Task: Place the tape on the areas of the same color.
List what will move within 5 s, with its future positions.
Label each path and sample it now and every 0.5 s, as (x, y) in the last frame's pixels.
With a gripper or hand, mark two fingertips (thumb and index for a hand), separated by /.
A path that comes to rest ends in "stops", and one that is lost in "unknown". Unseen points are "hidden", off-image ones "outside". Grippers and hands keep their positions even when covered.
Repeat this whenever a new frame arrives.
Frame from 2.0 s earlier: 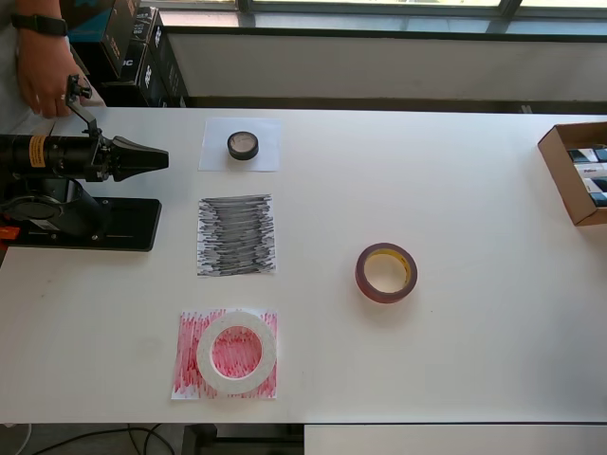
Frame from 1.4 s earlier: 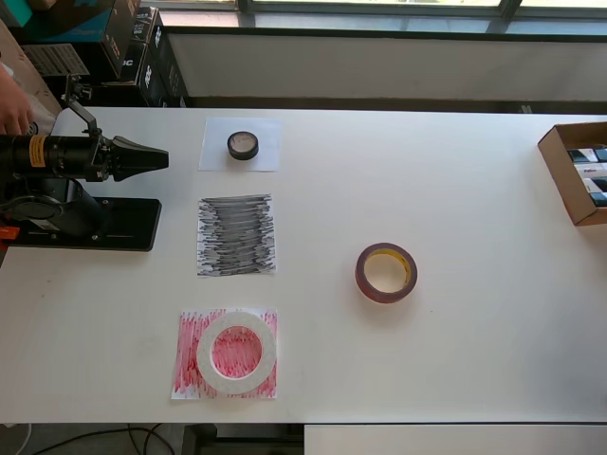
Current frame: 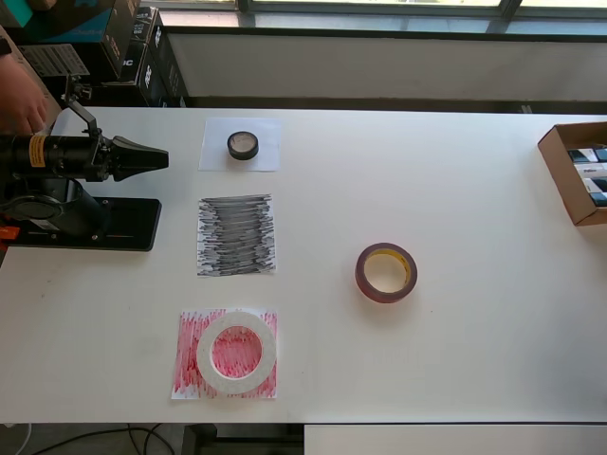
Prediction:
hand on the left: outside outside outside outside outside outside outside outside (257, 51)/(249, 57) (267, 49)/(263, 54) (269, 49)/(267, 54)
hand on the right: (13, 132)/(27, 136) (63, 98)/(73, 104) (102, 64)/(120, 68) (164, 57)/(178, 59) (226, 49)/(237, 50) (287, 41)/(296, 41) (349, 73)/(357, 76) (412, 106)/(418, 112) (430, 111)/(437, 117) stops
robot's right gripper: (167, 158)/(167, 158) (163, 148)/(163, 148) (175, 93)/(175, 93) (211, 41)/(212, 41) (209, 41)/(209, 41) (236, 111)/(236, 111) (230, 140)/(230, 140) (241, 148)/(241, 148) (242, 138)/(242, 138) (243, 152)/(244, 154) (244, 143)/(248, 152)

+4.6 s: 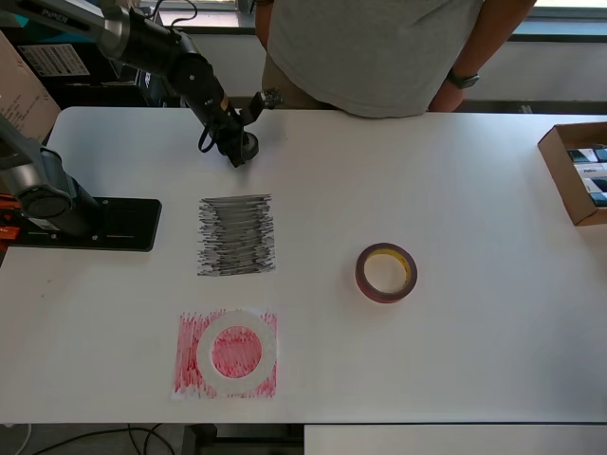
small black tape roll: (243, 146) (243, 146) (243, 146) (243, 146) (243, 146) (245, 144) (251, 142) (252, 182) (242, 231) (240, 231) (236, 232)
robot's right gripper: (243, 150)/(245, 155) (246, 142)/(250, 150) (250, 146)/(254, 154) (246, 149)/(250, 157) (247, 152)/(249, 155) (248, 152)/(249, 155) (250, 142)/(251, 144) (256, 187)/(257, 190) (243, 236)/(243, 239) (240, 242)/(240, 245) (240, 237)/(240, 240)

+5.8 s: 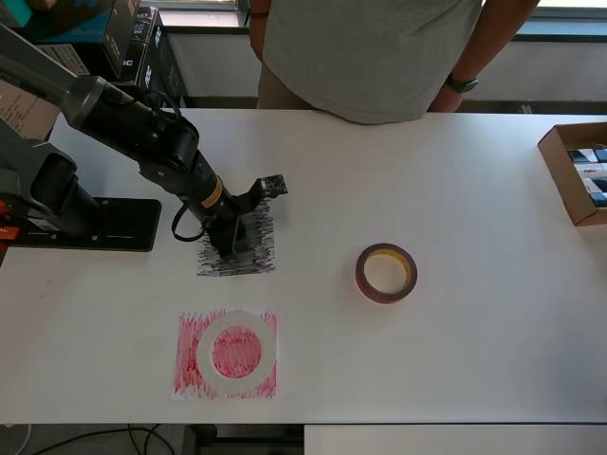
hand on the left: (264, 56)/(262, 63) (264, 56)/(262, 63) (263, 58)/(260, 64) (260, 65)/(255, 74) (263, 70)/(259, 80) (264, 74)/(260, 84) stops
hand on the right: (427, 112)/(434, 118) (427, 112)/(434, 118) (394, 102)/(399, 110) (274, 65)/(271, 79) (351, 82)/(352, 96) (434, 91)/(441, 98) (434, 100)/(442, 106) (434, 106)/(442, 111) stops
robot's right gripper: (241, 232)/(244, 242) (301, 217)/(303, 229) (361, 222)/(362, 235) (367, 243)/(368, 258) (275, 314)/(274, 329) (230, 318)/(230, 331) (242, 316)/(242, 330) (247, 307)/(248, 321) (245, 308)/(247, 325) (245, 313)/(246, 331) (242, 312)/(243, 330)

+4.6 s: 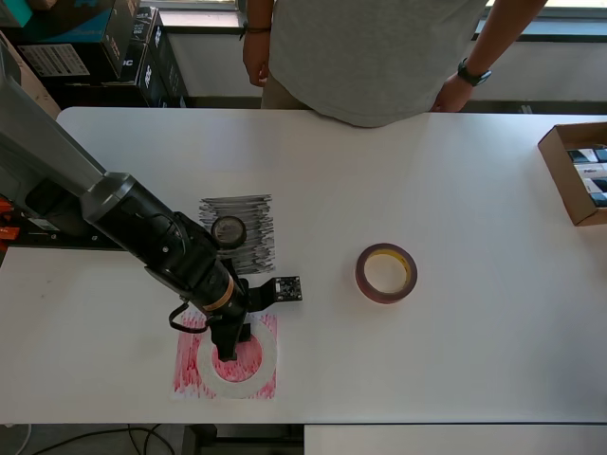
white tape roll: (237, 355) (240, 357) (243, 359) (247, 360) (270, 333) (302, 252) (285, 180) (259, 133) (248, 126) (245, 135) (245, 141)
hand on the left: (265, 78)/(261, 86) (264, 78)/(261, 86) (264, 78)/(261, 86) (264, 78)/(261, 86) (264, 78)/(261, 86) (268, 69)/(265, 78) (270, 48)/(268, 58) (279, 29)/(278, 38) (282, 34)/(280, 44) (278, 49)/(274, 59) (277, 53)/(273, 62)
hand on the right: (432, 110)/(439, 116) (434, 106)/(441, 112) (437, 102)/(444, 109) (439, 98)/(446, 105) (436, 102)/(444, 109) (439, 99)/(447, 106) (429, 90)/(437, 97) (419, 65)/(427, 73) (420, 78)/(427, 86) (423, 105)/(430, 113) (427, 111)/(436, 118)
robot's right gripper: (245, 313)/(246, 331) (243, 313)/(244, 330) (244, 321)/(245, 330) (248, 319)/(249, 329) (268, 302)/(269, 311) (296, 221)/(299, 228) (272, 150)/(276, 155) (243, 110)/(248, 114) (229, 106)/(234, 111) (230, 116)/(235, 121) (231, 121)/(236, 125)

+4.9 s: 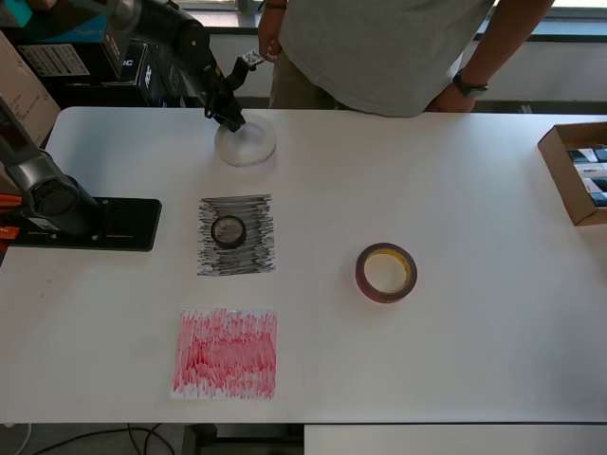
hand on the left: (276, 52)/(272, 62) (282, 54)/(278, 64) (285, 51)/(282, 62) (287, 50)/(284, 62) (287, 51)/(284, 62) (283, 53)/(281, 64) (287, 54)/(284, 64) stops
hand on the right: (426, 111)/(435, 118) (431, 111)/(439, 118) (433, 111)/(441, 118) (434, 111)/(442, 118) stops
robot's right gripper: (231, 121)/(235, 125) (229, 122)/(235, 127) (225, 117)/(232, 123) (234, 99)/(241, 106) (270, 105)/(276, 115) (337, 168)/(340, 181) (383, 228)/(383, 243) (364, 243)/(361, 257) (380, 261)/(375, 275) (372, 270)/(367, 282) (370, 277)/(364, 290)

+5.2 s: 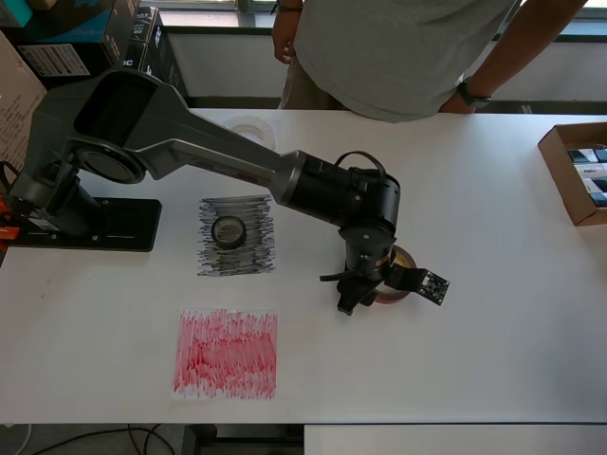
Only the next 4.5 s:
red tape roll: (386, 273) (386, 273) (384, 273) (376, 270) (377, 265) (333, 263) (254, 287) (228, 303) (211, 337) (222, 356)
hand on the left: (290, 54)/(287, 64) (289, 54)/(286, 64) (289, 54)/(286, 65) (288, 55)/(285, 65) (287, 55)/(285, 65) (287, 55)/(285, 66) (286, 56)/(285, 66) (279, 60)/(277, 70) (263, 83)/(258, 91) (240, 99)/(234, 106)
hand on the right: (439, 112)/(447, 118) (439, 112)/(447, 118) (439, 112)/(447, 118) (439, 112)/(447, 118) (439, 112)/(447, 118) (438, 112)/(446, 118) (438, 112)/(446, 118) (436, 112)/(443, 118) (421, 106)/(428, 111) outside
robot's right gripper: (370, 275)/(364, 292) (374, 277)/(367, 294) (370, 280)/(363, 297) (367, 286)/(365, 291) (368, 281)/(366, 287) (326, 283)/(324, 290) (250, 308)/(248, 315) (219, 323)/(216, 330) (203, 365)/(200, 372) (219, 388)/(216, 395)

